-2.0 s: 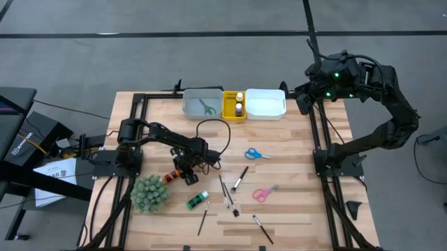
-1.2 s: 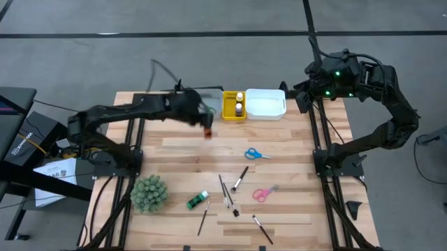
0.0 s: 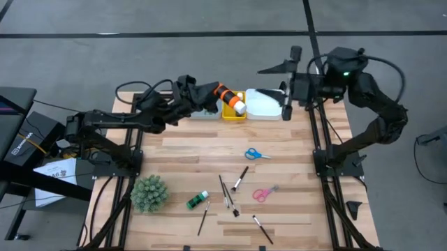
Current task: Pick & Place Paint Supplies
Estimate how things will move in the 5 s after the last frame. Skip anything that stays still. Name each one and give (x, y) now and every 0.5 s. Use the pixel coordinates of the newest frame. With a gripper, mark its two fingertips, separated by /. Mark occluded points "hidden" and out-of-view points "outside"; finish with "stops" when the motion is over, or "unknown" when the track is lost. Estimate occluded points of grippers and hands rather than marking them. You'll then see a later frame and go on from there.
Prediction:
orange paint bottle: (230, 98) (226, 113) (227, 119) (229, 125) (230, 124) (243, 106) (250, 103) (252, 108) (237, 135) (232, 132) (228, 131)
robot's left gripper: (225, 87)/(220, 84) (223, 99)/(217, 95) (227, 104)/(221, 101) (227, 108)/(221, 104) (227, 108)/(221, 104) (229, 104)/(222, 101) (227, 106)/(223, 116) (222, 104)/(227, 118) (226, 121)/(229, 137) (226, 121)/(229, 138) (226, 121)/(229, 134)
robot's right gripper: (255, 91)/(256, 75) (240, 106)/(240, 90) (229, 119)/(229, 104) (215, 123)/(215, 109) (216, 119)/(216, 113) (229, 100)/(231, 91) (253, 74)/(255, 65) (248, 113)/(248, 105) (235, 142)/(233, 135) (229, 140)/(228, 133) (228, 137)/(227, 130)

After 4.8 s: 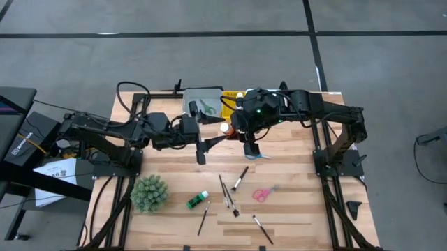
orange paint bottle: (228, 131) (228, 130) (227, 129) (226, 130) (225, 127) (232, 107) (229, 92) (226, 91) (225, 93) (227, 94) (229, 95)
robot's left gripper: (226, 120)/(229, 135) (226, 122)/(228, 132) (227, 122)/(228, 129) (227, 124)/(228, 131) (221, 121)/(223, 126) (234, 100)/(237, 104) (229, 83)/(233, 86) (223, 86)/(227, 88) (224, 85)/(227, 88) (228, 86)/(231, 89) (228, 87)/(231, 89)
robot's right gripper: (228, 138)/(227, 131) (227, 137)/(226, 130) (226, 137)/(225, 130) (224, 137)/(223, 122) (247, 128)/(247, 113) (274, 128)/(276, 113) (285, 125)/(290, 111) stops

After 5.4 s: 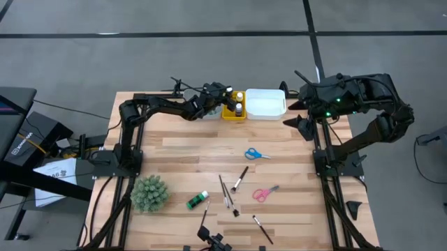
orange paint bottle: (230, 96) (230, 97) (230, 97) (230, 98) (231, 99) (231, 99) (231, 101) (230, 105) (230, 109) stops
robot's left gripper: (228, 89)/(231, 91) (228, 89)/(231, 91) (228, 89)/(231, 91) (229, 90)/(232, 92) (230, 92)/(233, 94) (231, 93)/(234, 95) (232, 95)/(235, 97) (231, 103)/(233, 106) (230, 104)/(233, 108) stops

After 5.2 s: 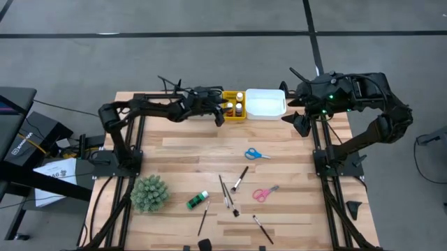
robot's left gripper: (228, 102)/(231, 109) (229, 115)/(229, 115) (229, 115)/(229, 115) (230, 114)/(230, 114) (229, 113)/(229, 113) (230, 114)/(230, 114) (235, 115)/(235, 115) (233, 113)/(233, 113) stops

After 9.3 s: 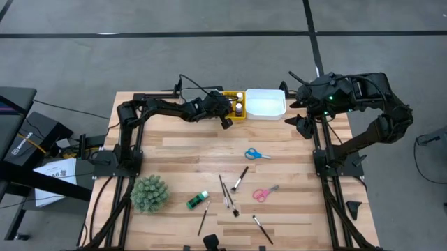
robot's left gripper: (231, 109)/(231, 109) (231, 108)/(231, 108) (231, 107)/(231, 107) (231, 107)/(231, 107) (230, 107)/(230, 107) (229, 106)/(229, 106) (232, 108)/(232, 108) (222, 114)/(222, 114) (175, 104)/(175, 104) (175, 104)/(175, 104) (183, 105)/(183, 105)
robot's right gripper: (285, 121)/(290, 107) (285, 121)/(290, 107) (285, 121)/(290, 107) (285, 121)/(290, 107) (285, 121)/(290, 107) (285, 121)/(290, 107) (285, 121)/(290, 108) (284, 120)/(289, 107) (278, 118)/(282, 104) (275, 114)/(280, 101) (275, 114)/(280, 101)

